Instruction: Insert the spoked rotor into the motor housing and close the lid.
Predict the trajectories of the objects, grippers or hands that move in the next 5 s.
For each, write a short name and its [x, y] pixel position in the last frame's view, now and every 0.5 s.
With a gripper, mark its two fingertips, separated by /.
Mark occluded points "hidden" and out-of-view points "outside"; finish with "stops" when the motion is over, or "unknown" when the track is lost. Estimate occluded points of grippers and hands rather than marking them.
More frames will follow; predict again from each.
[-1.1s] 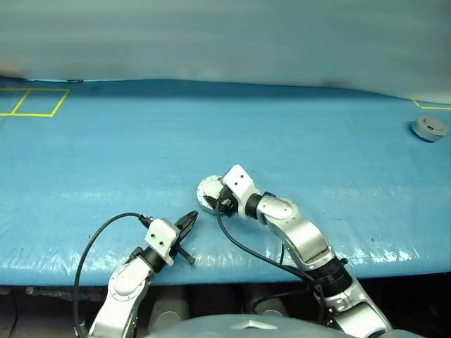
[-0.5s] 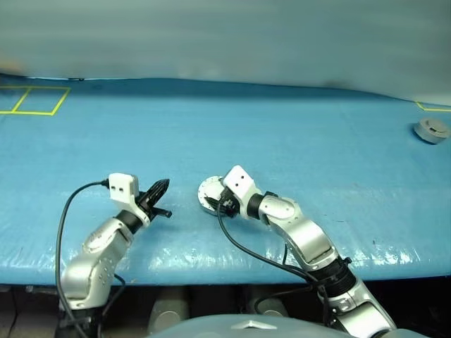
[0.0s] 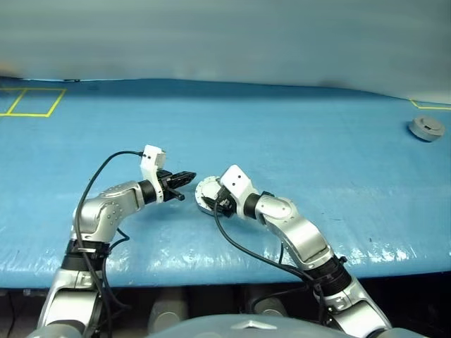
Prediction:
gray round motor housing with lid: [216, 196] [216, 196] [216, 196] [216, 196] [216, 196] [216, 196] [216, 196] [211, 195] [210, 194] [211, 174] [201, 172]
left gripper: [195, 173]/[196, 175] [201, 177]/[201, 179] [206, 180]/[205, 182] [207, 182]/[206, 184] [207, 184]/[206, 187] [207, 184]/[206, 186] [206, 183]/[205, 186] [202, 182]/[201, 185] [202, 180]/[199, 184] [185, 183]/[183, 189] [181, 175]/[181, 190]
right gripper: [202, 196]/[218, 181] [202, 196]/[218, 181] [202, 197]/[218, 182] [210, 205]/[228, 192] [223, 218]/[245, 209] [224, 202]/[239, 205] [220, 198]/[227, 209] [219, 200]/[223, 210] [218, 200]/[223, 210] [221, 180]/[223, 189] [212, 178]/[215, 189]

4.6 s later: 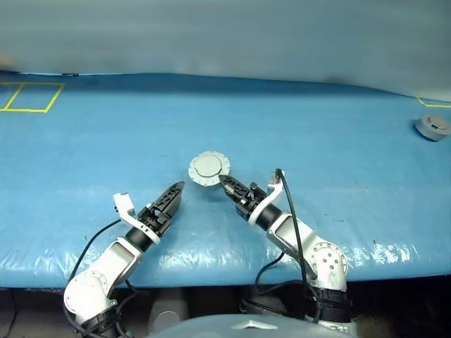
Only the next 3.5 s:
gray round motor housing with lid: [209, 169] [199, 173] [189, 177] [187, 180] [166, 163] [174, 132] [180, 132] [173, 140]
left gripper: [184, 182]/[181, 191] [180, 174]/[181, 190] [175, 166]/[180, 189] [188, 172]/[189, 190] [168, 154]/[170, 170] [177, 124]/[178, 139] [190, 122]/[185, 139] [173, 157]/[159, 168]
right gripper: [219, 175]/[222, 186] [210, 179]/[213, 189] [200, 182]/[204, 193] [199, 185]/[204, 196] [208, 199]/[230, 191] [216, 199]/[242, 185] [214, 205]/[240, 189] [207, 207]/[232, 192]

